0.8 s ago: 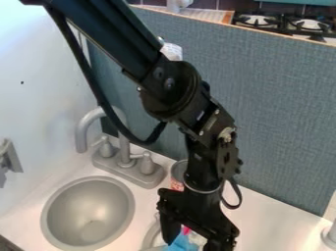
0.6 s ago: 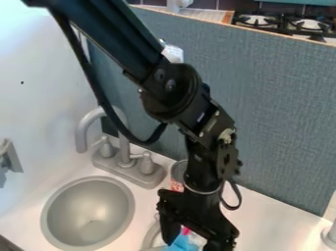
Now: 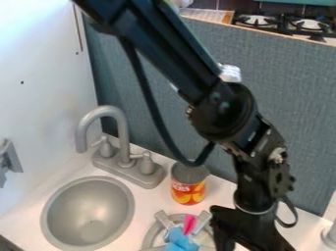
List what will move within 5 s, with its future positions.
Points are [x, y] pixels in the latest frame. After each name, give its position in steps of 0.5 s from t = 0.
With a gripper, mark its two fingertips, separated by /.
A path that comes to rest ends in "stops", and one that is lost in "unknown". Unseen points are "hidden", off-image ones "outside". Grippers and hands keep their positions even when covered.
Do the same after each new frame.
teal plastic cup: hidden hidden hidden hidden hidden hidden [279, 213] [273, 227] [263, 239] [255, 242] [254, 243]
black robot gripper: [225, 249]/[268, 249] outside outside outside outside outside [261, 209]/[272, 212] [258, 221]/[268, 224] [247, 233]/[257, 235] [235, 237]/[253, 243] [217, 223]/[255, 236]

